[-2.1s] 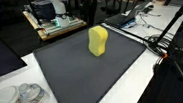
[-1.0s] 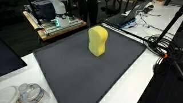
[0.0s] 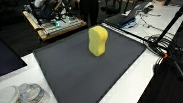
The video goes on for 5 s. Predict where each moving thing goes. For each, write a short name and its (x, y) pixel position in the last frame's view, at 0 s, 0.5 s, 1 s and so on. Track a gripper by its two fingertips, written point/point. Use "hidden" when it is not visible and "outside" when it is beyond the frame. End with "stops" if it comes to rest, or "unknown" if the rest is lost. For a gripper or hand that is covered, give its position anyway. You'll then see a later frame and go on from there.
gripper: (65, 23)/(72, 14) (66, 30)/(72, 22) (66, 37)/(72, 27) (66, 38)/(72, 28) (67, 37)/(74, 26) (73, 40)/(80, 28) (81, 38)/(88, 25) (90, 34)/(96, 22) (100, 25)/(101, 16) (110, 23)/(105, 15) (118, 24)/(109, 17)

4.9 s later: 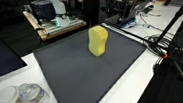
gripper: (117, 24)/(109, 17) (121, 22)/(114, 16) (119, 21)/(115, 18) (117, 20)/(114, 19) (112, 15)/(111, 17) (107, 10)/(107, 13) (100, 8)/(103, 10) (90, 8)/(96, 7) (81, 6)/(87, 2) (73, 3)/outside (81, 10)/(85, 2)

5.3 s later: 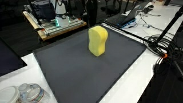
yellow sponge: (98, 41) (98, 41) (98, 40) (98, 40) (98, 39) (98, 34) (99, 30) (99, 18) (102, 6) (105, 1) hidden
gripper: (88, 18)/(92, 9) (96, 28)/(102, 19) (95, 34)/(103, 28) (95, 34)/(103, 29) (95, 34)/(101, 29) (97, 33)/(100, 31) (99, 27)/(100, 27) (99, 5)/(100, 4) outside outside outside

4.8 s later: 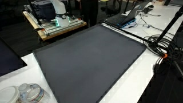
yellow sponge: (105, 0) hidden hidden hidden (99, 1) (95, 29) (91, 56) (91, 60) stops
gripper: outside outside outside outside outside outside outside outside outside (100, 25)/(109, 23) (107, 36)/(114, 33)

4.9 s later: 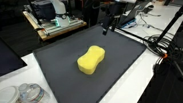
gripper: (104, 35)/(112, 32) (111, 36)/(116, 35) (108, 33)/(112, 34) (106, 35)/(110, 35) (96, 34)/(104, 33) (78, 33)/(89, 30) (62, 30)/(75, 24) (49, 30)/(63, 21) (51, 36)/(64, 27) (56, 41)/(70, 31) (55, 53)/(70, 42)

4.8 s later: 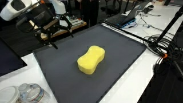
gripper: (57, 48)/(71, 38) (55, 60)/(70, 48) (66, 63)/(77, 49) (77, 65)/(84, 51) (92, 61)/(99, 49) (97, 58)/(107, 49) (97, 51)/(106, 45) (99, 45)/(111, 42) (98, 40)/(111, 39) (94, 37)/(107, 36) (85, 42)/(98, 39)

